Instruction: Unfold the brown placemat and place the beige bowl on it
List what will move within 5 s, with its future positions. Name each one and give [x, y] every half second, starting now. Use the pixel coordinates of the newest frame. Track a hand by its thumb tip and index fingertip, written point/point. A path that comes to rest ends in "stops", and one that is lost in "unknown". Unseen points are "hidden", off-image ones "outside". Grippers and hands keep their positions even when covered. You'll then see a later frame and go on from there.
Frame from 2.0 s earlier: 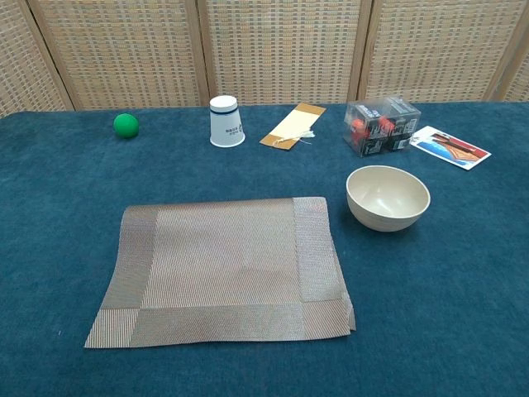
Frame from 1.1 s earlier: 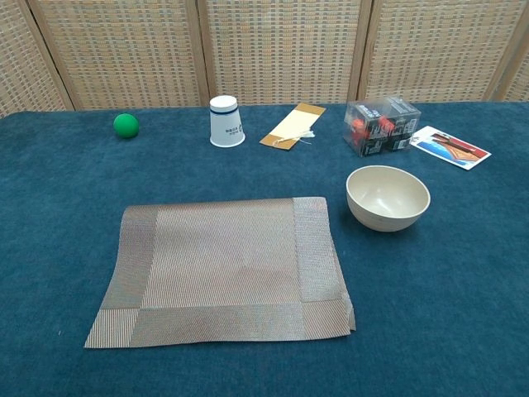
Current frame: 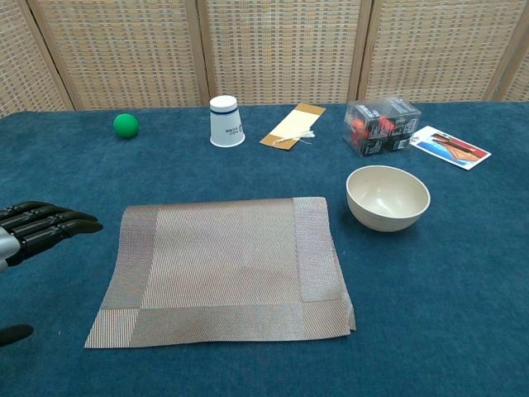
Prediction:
brown placemat: [226, 271] [226, 271] [226, 271] [232, 268] [234, 266] [234, 266] [234, 267] [232, 266] [231, 255] [231, 219] [230, 199]
left robot hand: [31, 330]/[101, 227] [48, 345]/[122, 250] [68, 347]/[139, 257] [93, 341]/[160, 264] [107, 334]/[169, 268] [112, 327]/[148, 294] [116, 314]/[128, 310] [111, 283]/[118, 285] [110, 176]/[117, 174] [141, 91]/[150, 80] [137, 75]/[149, 51]

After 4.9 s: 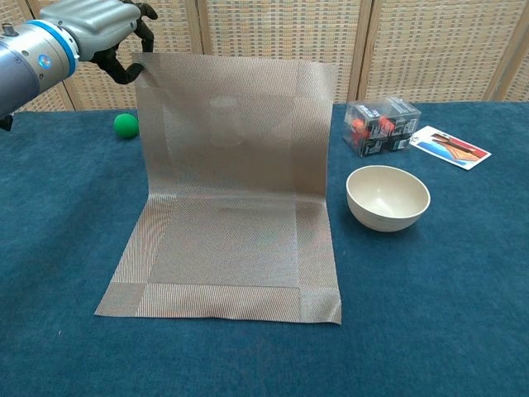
brown placemat: [230, 195] [231, 212] [230, 217] stops
beige bowl: [388, 198] [388, 198] [388, 198] [388, 198] [388, 198] [388, 198] [388, 198] [388, 198] [387, 197] [387, 190] [401, 178]
white paper cup: [226, 122] [226, 117] [231, 106] stops
left robot hand: [140, 67]/[147, 55] [127, 108]/[156, 38] [105, 103]/[129, 24] [0, 132]/[2, 51] outside outside outside outside outside outside outside
right robot hand: outside outside outside outside outside [527, 227]/[493, 165] [422, 252]/[388, 192] [404, 241]/[380, 194] [396, 226]/[387, 205] [394, 220]/[391, 205] [411, 210]/[410, 196]

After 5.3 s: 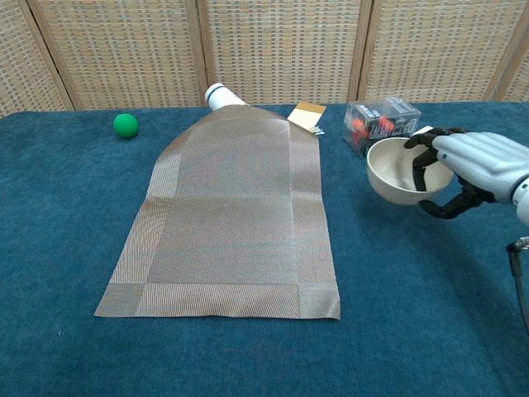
beige bowl: [410, 171] [495, 161] [516, 187] stops
right robot hand: [421, 203]/[422, 191] [505, 192]/[506, 179] [527, 215]/[527, 200] [507, 224]/[479, 148] [425, 239]/[383, 142] [350, 278]/[303, 172] [341, 315]/[294, 210] [350, 332]/[304, 230] [339, 325]/[300, 229] [328, 323]/[294, 231] [319, 308]/[296, 239]

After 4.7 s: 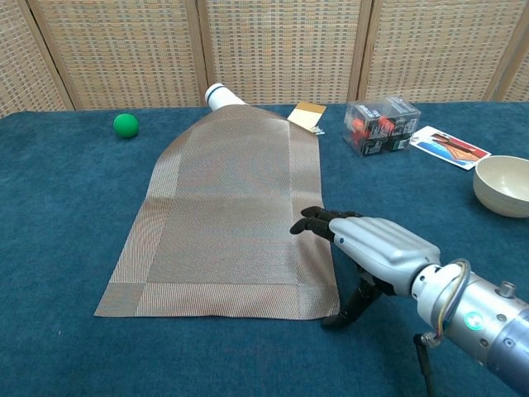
brown placemat: [230, 217] [227, 213] [225, 210] [224, 210] [225, 209] [245, 230] [279, 243] [328, 241] [384, 238] [396, 239] [400, 240]
white paper cup: [229, 106] [224, 109] [222, 112] stops
right robot hand: [322, 322]/[292, 232] [317, 299]/[299, 244] [312, 282]/[308, 258] [314, 273]/[314, 263] [322, 274]/[320, 266] [370, 266]/[369, 259] [431, 251]/[429, 245] [485, 213]/[484, 206] [527, 165]/[527, 155] outside outside

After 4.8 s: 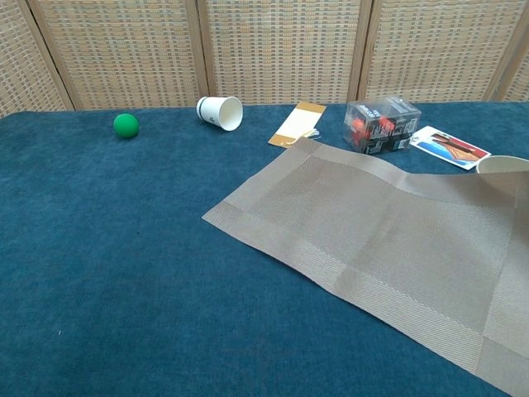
brown placemat: [400, 240] [400, 240] [400, 240] [400, 240] [400, 240] [400, 240] [400, 240] [401, 240] [399, 241] [394, 243] [378, 248]
left robot hand: outside outside outside [131, 183]/[178, 89] [183, 202]/[231, 123] [196, 216]/[242, 147] [205, 226]/[251, 160] [217, 216]/[258, 166] [231, 202]/[254, 180] [233, 194]/[244, 188] [217, 192]/[226, 187]

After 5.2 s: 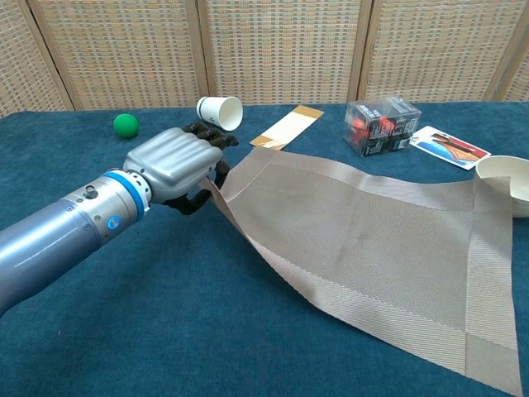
brown placemat: [371, 251] [346, 262] [329, 271] [322, 278] [312, 283] [307, 286] stops
tan bookmark with tassel: [287, 128] [255, 144] [229, 157] [213, 167] [208, 170] stops
left robot hand: [208, 193]/[217, 189] [178, 232]/[188, 228] [156, 266]/[167, 262] [146, 289]/[159, 285] [97, 316]/[164, 256] [53, 277]/[115, 183] [14, 214]/[45, 112] outside outside [0, 170]/[2, 72] [0, 171]/[4, 74]
right robot hand: outside outside outside outside outside outside outside outside [527, 231]/[524, 173] [527, 225]/[522, 191] [525, 217]/[527, 195]

